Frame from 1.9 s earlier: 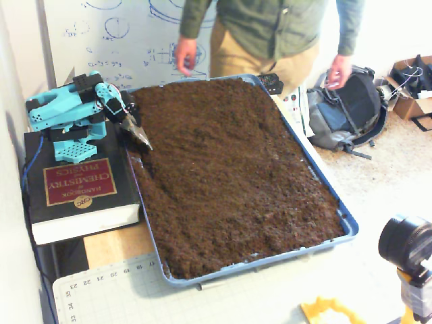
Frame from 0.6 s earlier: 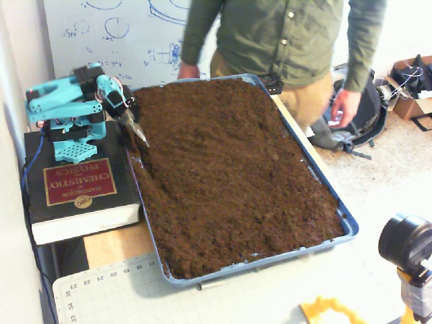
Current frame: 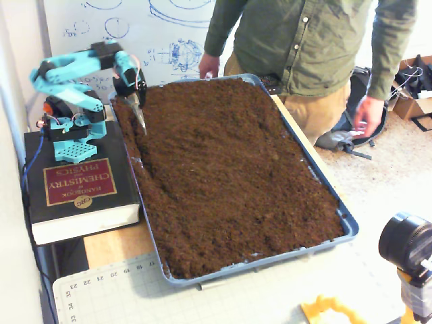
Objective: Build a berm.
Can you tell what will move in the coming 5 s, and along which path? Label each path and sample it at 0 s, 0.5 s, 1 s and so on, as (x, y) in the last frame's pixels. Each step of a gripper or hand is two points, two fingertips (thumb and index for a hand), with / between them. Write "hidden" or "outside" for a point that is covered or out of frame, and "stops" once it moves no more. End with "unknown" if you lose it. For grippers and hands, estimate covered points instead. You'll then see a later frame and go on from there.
gripper with metal scoop: (145, 134)/(144, 126) (141, 134)/(142, 126) (144, 136)/(146, 128) (146, 138)/(149, 131) (150, 140)/(154, 133) (166, 133)/(170, 127) (193, 128)/(192, 120) (191, 121)/(191, 113) (155, 150)/(159, 140) (157, 161)/(160, 151) (162, 166)/(164, 157)
hand on the left: (215, 78)/(207, 82) (211, 79)/(204, 83) (213, 78)/(206, 83) (215, 78)/(208, 82) (216, 77)/(209, 82) (205, 77)/(199, 81) (201, 77)/(195, 82) (200, 79)/(194, 84) (199, 80)/(192, 86) (193, 81)/(187, 86) (186, 79)/(180, 85)
hand on the right: (355, 126)/(360, 136) (347, 128)/(351, 138) (347, 127)/(351, 136) (347, 125)/(351, 134) (347, 123)/(351, 131) (342, 114)/(344, 122) (335, 108)/(338, 115) (329, 104)/(332, 111) (321, 100)/(325, 108) (323, 95)/(325, 103) (322, 87)/(327, 96)

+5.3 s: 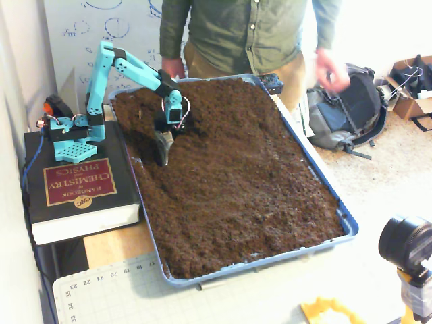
gripper with metal scoop: (165, 167)/(167, 158) (184, 159)/(185, 151) (201, 148)/(200, 140) (205, 129)/(203, 121) (164, 133)/(165, 124) (146, 140)/(148, 131) (146, 140)/(148, 132) (153, 140)/(155, 133) (168, 137)/(169, 129) (185, 130)/(184, 122) (205, 113)/(202, 104)
hand on the left: (182, 77)/(176, 83) (173, 63)/(168, 70) (173, 63)/(167, 70) (171, 79)/(165, 85) (196, 75)/(190, 79) (206, 75)/(200, 79) (209, 74)/(203, 79) (211, 74)/(205, 79) (212, 75)/(207, 79) (212, 75)/(206, 79) (207, 74)/(202, 79)
hand on the right: (320, 82)/(329, 92) (164, 103)/(177, 119) (243, 80)/(247, 90) (316, 75)/(317, 82) (334, 106)/(337, 114) (337, 102)/(340, 110) (336, 108)/(339, 117) (339, 109)/(342, 117) (341, 108)/(343, 116) (340, 107)/(342, 115) (312, 99)/(313, 110)

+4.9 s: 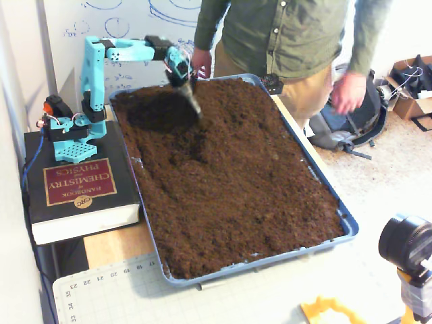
gripper with metal scoop: (200, 117)/(198, 109) (223, 94)/(219, 85) (235, 107)/(230, 95) (206, 130)/(205, 119) (185, 134)/(185, 123) (168, 135)/(170, 124) (149, 139)/(153, 130) (149, 141)/(152, 132) (151, 141)/(155, 133) (161, 137)/(165, 130) (175, 130)/(177, 122)
hand on the left: (209, 74)/(203, 79) (203, 73)/(197, 78) (201, 53)/(195, 59) (194, 54)/(189, 61) (198, 58)/(192, 66) (203, 67)/(198, 75) (211, 74)/(205, 80) (214, 76)/(207, 81) (216, 76)/(210, 81) (215, 75)/(208, 80) (211, 74)/(205, 80)
hand on the right: (333, 103)/(337, 112) (226, 83)/(216, 102) (169, 111)/(165, 124) (186, 136)/(186, 148) (208, 114)/(203, 126) (270, 99)/(267, 110) (344, 108)/(349, 118) (338, 103)/(340, 110) (338, 104)/(340, 111) (338, 110)/(339, 118) (335, 108)/(337, 116)

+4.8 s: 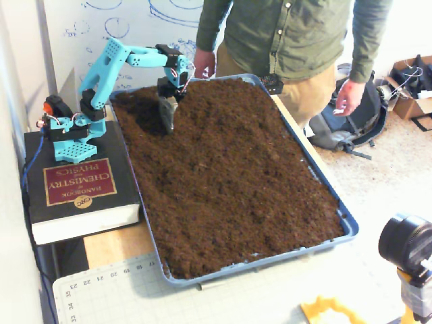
gripper with metal scoop: (169, 134)/(172, 126) (184, 126)/(184, 117) (176, 135)/(177, 126) (168, 145)/(170, 135) (166, 152)/(169, 143) (174, 155)/(177, 146) (186, 150)/(188, 142) (200, 134)/(198, 126) (167, 145)/(170, 135) (160, 161)/(165, 151) (165, 167)/(171, 159)

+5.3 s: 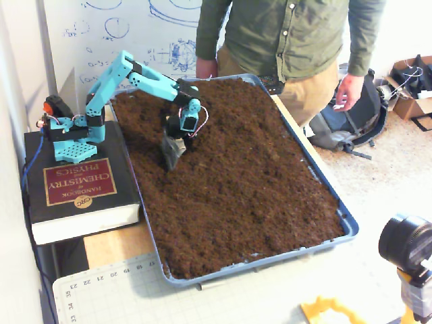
gripper with metal scoop: (169, 171)/(175, 164) (178, 171)/(182, 164) (192, 166)/(195, 158) (213, 150)/(214, 141) (228, 116)/(225, 108) (241, 97)/(235, 89) (243, 106)/(237, 97) (236, 115)/(231, 109) (230, 116)/(225, 110) (223, 117)/(218, 110) (223, 107)/(219, 100)

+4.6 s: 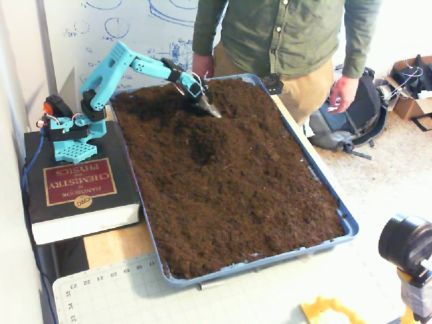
gripper with metal scoop: (220, 117)/(216, 111) (224, 104)/(220, 97) (241, 95)/(236, 86) (267, 104)/(260, 91) (259, 140)/(253, 132) (257, 147)/(250, 138) (247, 148)/(242, 140) (237, 147)/(232, 139) (226, 146)/(223, 138) (238, 130)/(233, 118) (259, 134)/(254, 117)

